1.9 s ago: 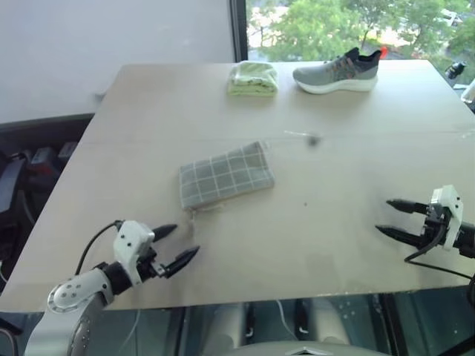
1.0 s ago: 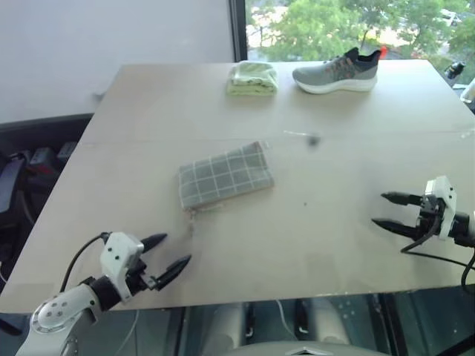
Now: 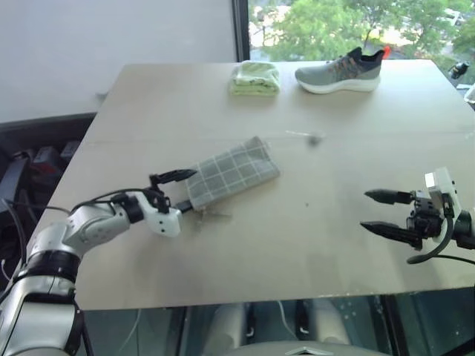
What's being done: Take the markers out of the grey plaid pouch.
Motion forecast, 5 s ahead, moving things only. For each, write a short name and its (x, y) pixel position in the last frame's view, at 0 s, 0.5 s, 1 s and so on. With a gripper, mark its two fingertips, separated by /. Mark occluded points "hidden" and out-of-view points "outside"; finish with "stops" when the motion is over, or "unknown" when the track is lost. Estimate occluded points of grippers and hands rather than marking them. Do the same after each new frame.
grey plaid pouch: (232, 171) (239, 168) (278, 167) (285, 166) (292, 165) (300, 166) (308, 166) (310, 166) (308, 168) (311, 169) (313, 169)
left gripper: (198, 171)/(203, 200) (215, 177)/(212, 182) (252, 174)/(250, 179) (260, 171)/(258, 177) (268, 171)/(265, 177) (276, 174)/(273, 180) (278, 172)/(276, 178) (278, 171)/(276, 177) (279, 173)/(277, 179) (280, 174)/(279, 180) (284, 174)/(281, 180)
right gripper: (364, 194)/(360, 223) (335, 187)/(324, 214) (273, 198)/(258, 221) (278, 191)/(271, 202) (299, 179)/(297, 182) (353, 158)/(352, 161) (341, 176)/(334, 183) (320, 177)/(317, 183) (326, 168)/(325, 172) (324, 168)/(323, 172) (319, 171)/(317, 175)

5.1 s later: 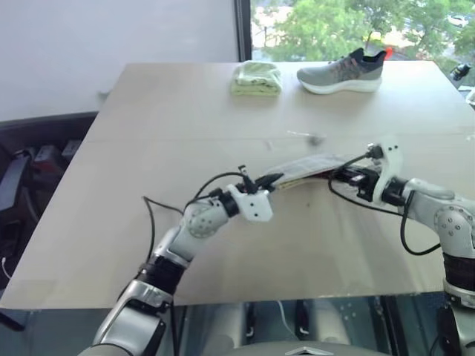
grey plaid pouch: (313, 169) (330, 178) (330, 180) (328, 174) stops
left gripper: (284, 174)/(282, 180) (300, 182)/(301, 188) (302, 190)/(304, 196) (301, 177)/(302, 182) (304, 186)/(305, 191) (308, 195)/(309, 200) (303, 197)/(304, 201) (297, 178)/(299, 183) (295, 180)/(298, 185) (296, 184)/(298, 189) (296, 186)/(298, 191)
right gripper: (318, 172)/(316, 176) (315, 177)/(315, 185) (308, 182)/(309, 192) (306, 177)/(307, 182) (317, 168)/(317, 174) (327, 160)/(328, 165) (336, 159)/(336, 164) (327, 170)/(326, 177) (321, 169)/(321, 187) (306, 176)/(307, 192) (303, 178)/(305, 190)

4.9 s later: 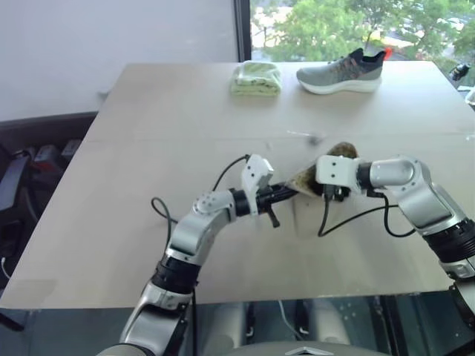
grey plaid pouch: (325, 174) (321, 174) (316, 171) (315, 177) (314, 179) (318, 181) (309, 170) (305, 162) (301, 158) (297, 156) (304, 160)
black marker with red end: hidden hidden hidden hidden hidden hidden (321, 186) (329, 184) (365, 179) (382, 164) hidden
red marker cap: hidden hidden hidden hidden hidden hidden (321, 171) (315, 167) hidden (295, 161) hidden
left gripper: (297, 186)/(299, 191) (292, 184)/(294, 189) (290, 182)/(291, 187) (288, 187)/(290, 192) (288, 189)/(289, 194) (289, 188)/(290, 193) (288, 179)/(290, 184) (284, 168)/(287, 173) (276, 166)/(278, 171) (270, 168)/(272, 173) (281, 171)/(283, 176)
right gripper: (303, 177)/(304, 191) (305, 179)/(306, 186) (300, 175)/(301, 181) (298, 174)/(300, 191) (294, 179)/(296, 195) (298, 184)/(299, 194) (306, 182)/(306, 188) (321, 179)/(321, 185) (366, 176)/(365, 181) (381, 162)/(378, 177) (330, 157)/(329, 165)

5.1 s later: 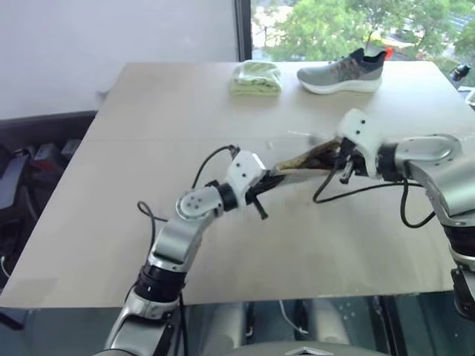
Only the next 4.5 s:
grey plaid pouch: (306, 161) (323, 180) (326, 183) (318, 183) (303, 178) (295, 160) (293, 163) (276, 159) (244, 164) (212, 168)
green highlighter: hidden hidden hidden hidden hidden (306, 184) (338, 185) (402, 172) stops
red marker cap: hidden (317, 184) (315, 191) hidden hidden (300, 188) (336, 191) (398, 177) stops
left gripper: (284, 171)/(286, 177) (296, 190)/(298, 195) (298, 195)/(300, 201) (292, 192)/(295, 198) (281, 181)/(284, 186) (275, 180)/(278, 185) (262, 180)/(264, 186) (246, 178)/(249, 184) (209, 194)/(220, 204) (172, 209)/(191, 225)
right gripper: (318, 156)/(317, 162) (312, 176)/(312, 188) (302, 186)/(309, 202) (296, 182)/(303, 198) (288, 167)/(292, 183) (298, 178)/(298, 186) (336, 183)/(335, 192) (396, 167)/(393, 178) (390, 179)/(379, 198) (384, 192)/(366, 218)

